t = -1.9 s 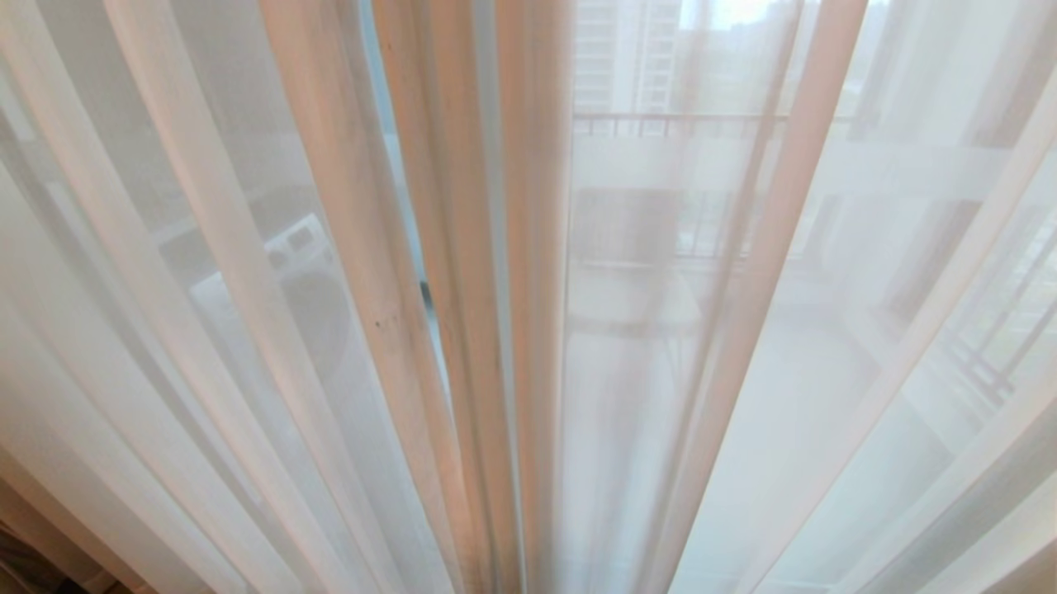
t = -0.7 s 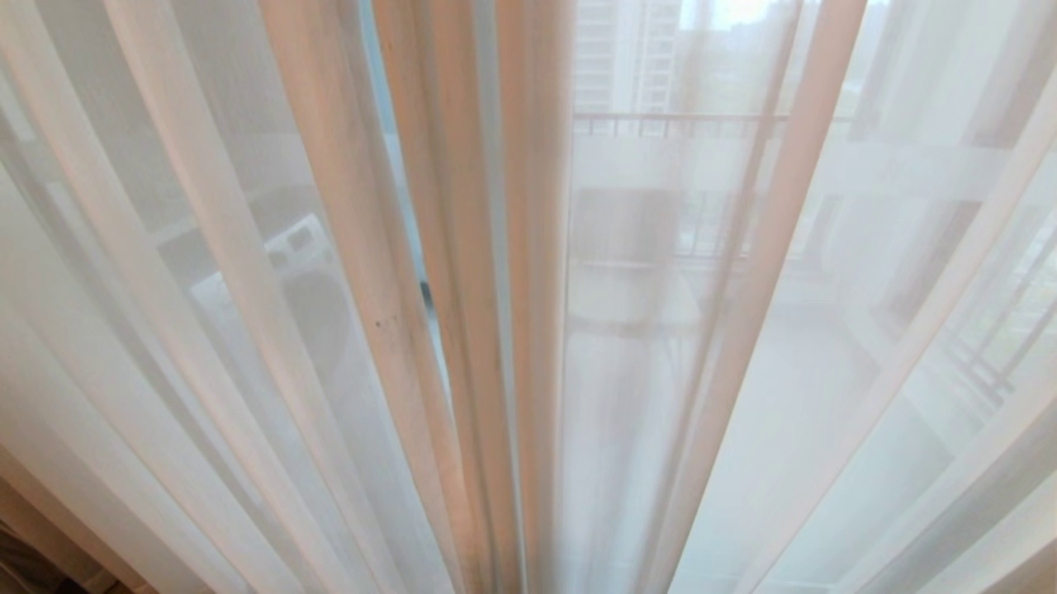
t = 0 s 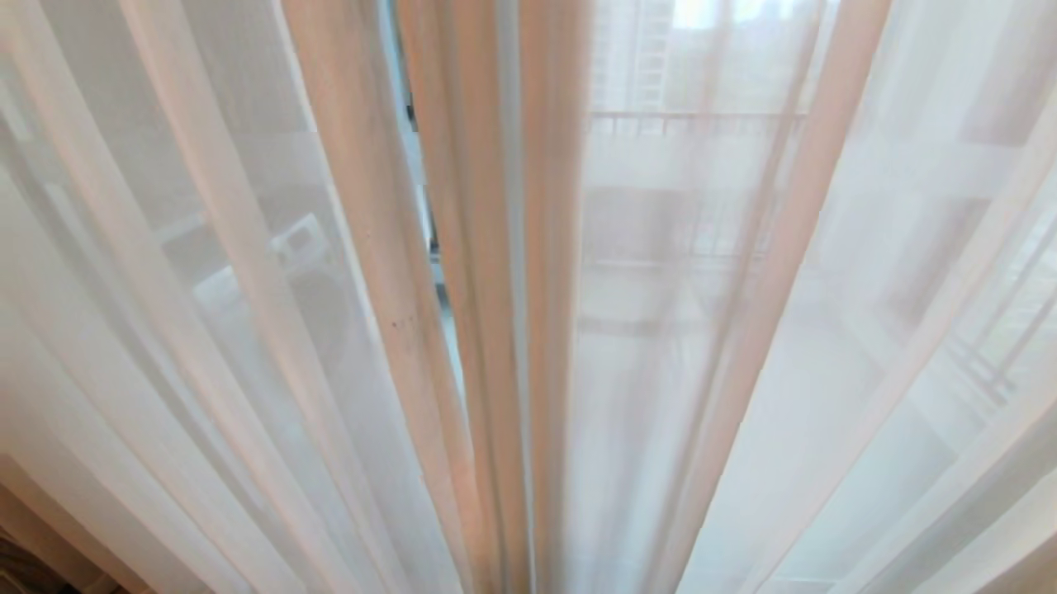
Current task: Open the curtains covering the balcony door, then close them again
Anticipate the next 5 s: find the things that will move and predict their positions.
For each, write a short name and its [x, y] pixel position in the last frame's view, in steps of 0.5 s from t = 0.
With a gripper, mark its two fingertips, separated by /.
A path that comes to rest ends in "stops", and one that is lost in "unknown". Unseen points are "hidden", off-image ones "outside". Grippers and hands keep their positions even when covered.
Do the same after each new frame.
beige blackout curtain: [30, 558] [30, 558] [30, 557] [34, 554] [39, 549] [47, 541] [58, 528] [69, 512] [74, 503] stops

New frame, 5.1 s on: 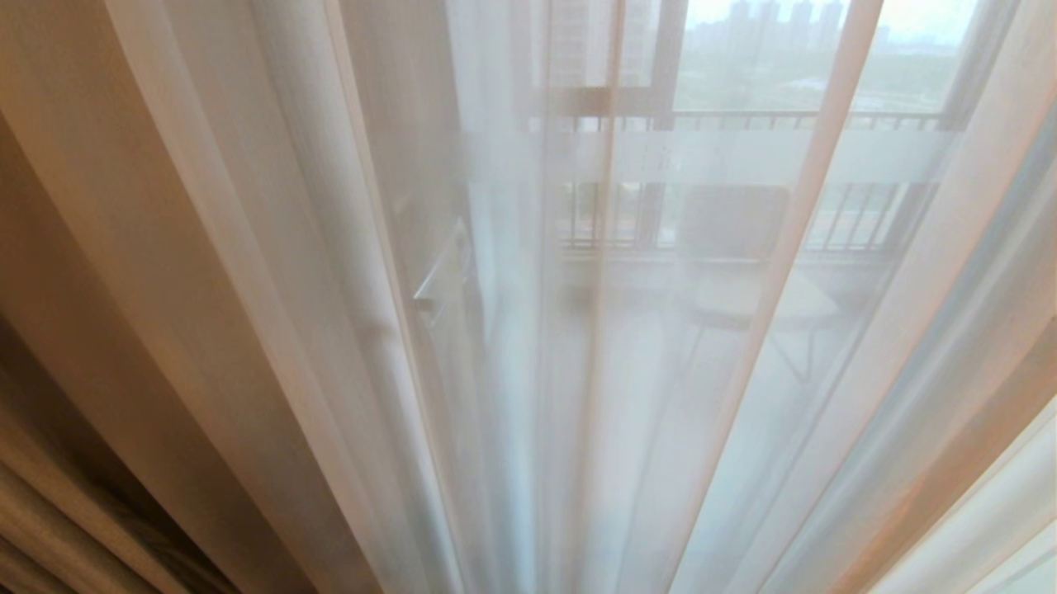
beige blackout curtain: [74, 503] [74, 503] [74, 503] [74, 503] [74, 503] [74, 503] [74, 503] [78, 494] [86, 473] [94, 453] [96, 449]

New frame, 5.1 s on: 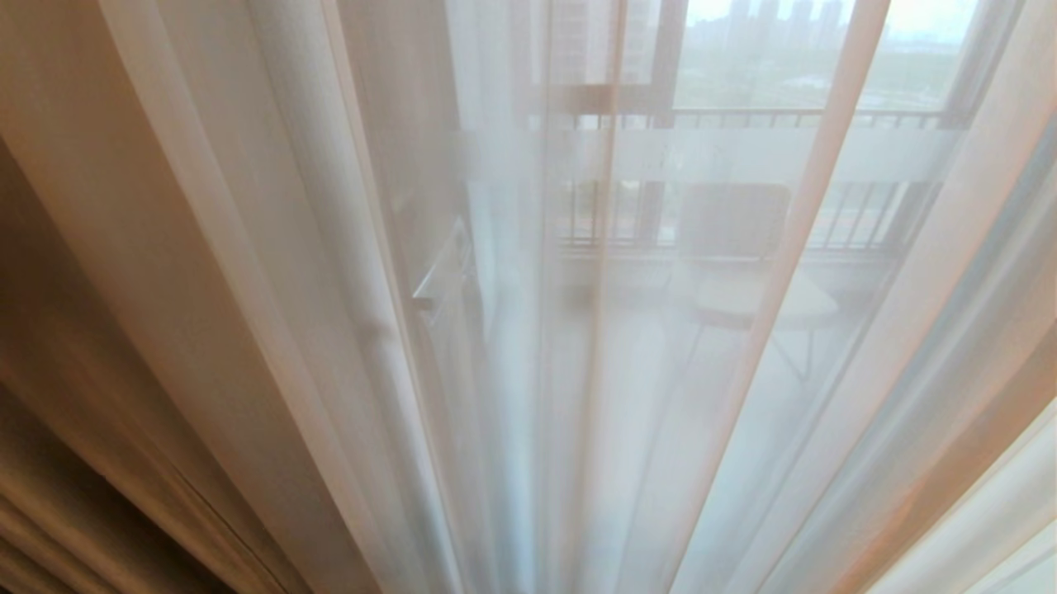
beige blackout curtain: [96, 449] [96, 449] [90, 457] [82, 465] [79, 462] [88, 443] [112, 409] [131, 366] [144, 351] [156, 342] [167, 335]
left gripper: outside outside outside outside outside outside outside [38, 15]/[45, 26] [78, 19]/[85, 31] [125, 22]/[132, 33] [166, 26]/[172, 37]

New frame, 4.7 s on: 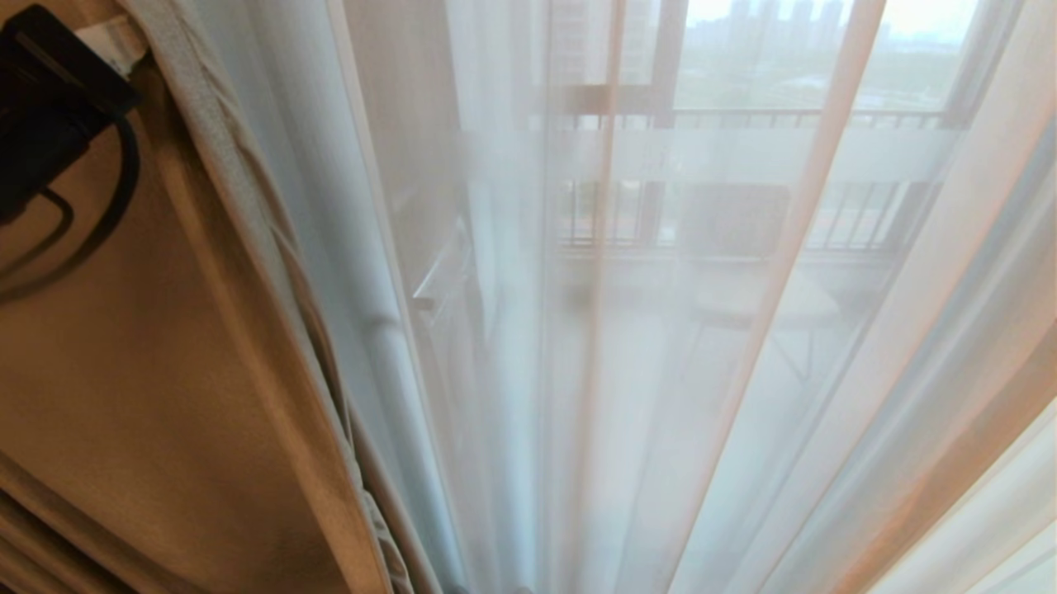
beige blackout curtain: [162, 338] [172, 333] [183, 329] [191, 325] [197, 322] [200, 321] [173, 337] [146, 352] [148, 349] [170, 333] [193, 318]
left gripper: [147, 23]/[154, 35] [182, 28]/[189, 40] [212, 36]/[218, 47] [242, 51]/[248, 62] [277, 67]/[282, 78] [293, 75]/[298, 87] [175, 59]/[181, 70] [77, 42]/[85, 56] [60, 87]/[69, 104] [57, 208]/[65, 224] [54, 329]/[61, 343]

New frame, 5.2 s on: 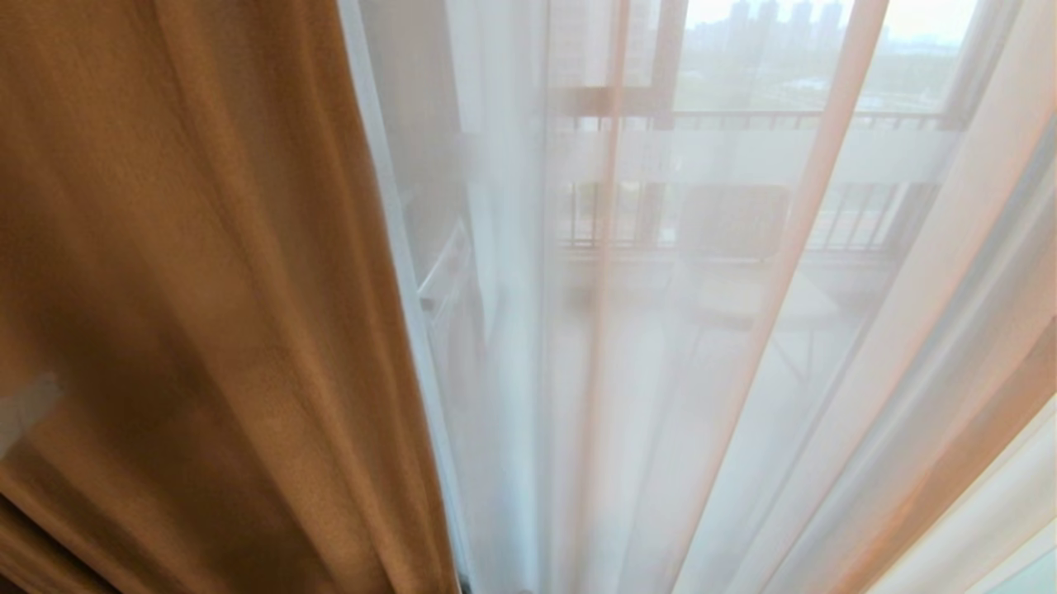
beige blackout curtain: [201, 312] [274, 298] [330, 291] [379, 287] [434, 283] [488, 281] [502, 287] [516, 292] [527, 296] stops
beige blackout curtain: hidden [1052, 589] [1042, 580] [1028, 570] [1019, 561] [1011, 550] [1013, 554] [1016, 558] hidden [1042, 581] [1038, 578]

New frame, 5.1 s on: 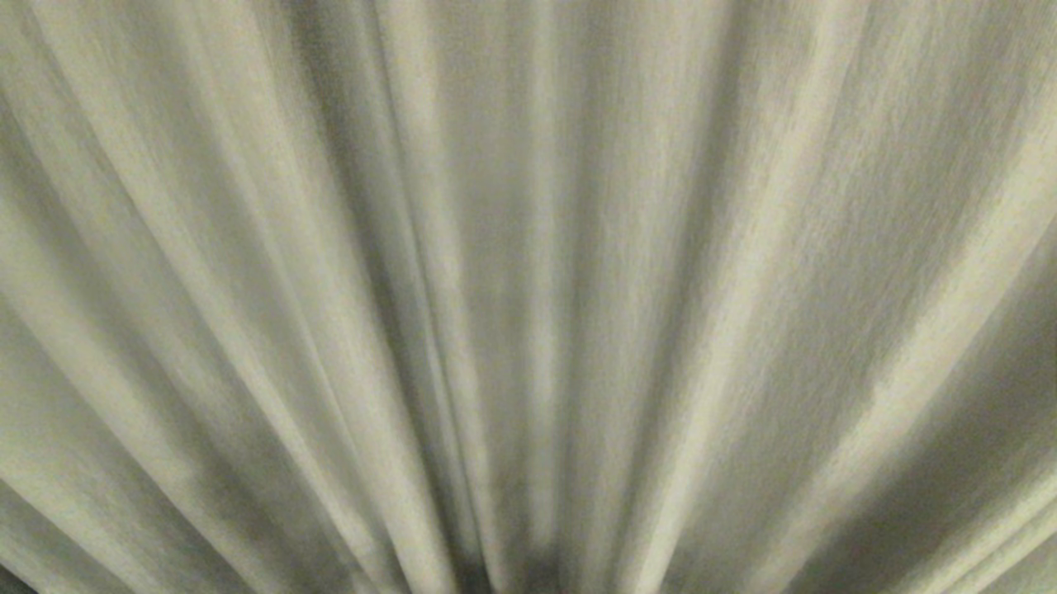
beige blackout curtain: [525, 295] [525, 295] [524, 295] [518, 292] [497, 285] [466, 282] [414, 284] [372, 287] [348, 289] [335, 290] [335, 290]
beige blackout curtain: [1037, 577] [1037, 577] [1033, 574] [1016, 556] [984, 500] [961, 423] [927, 358] [896, 321] [874, 313] [862, 309] [862, 309]

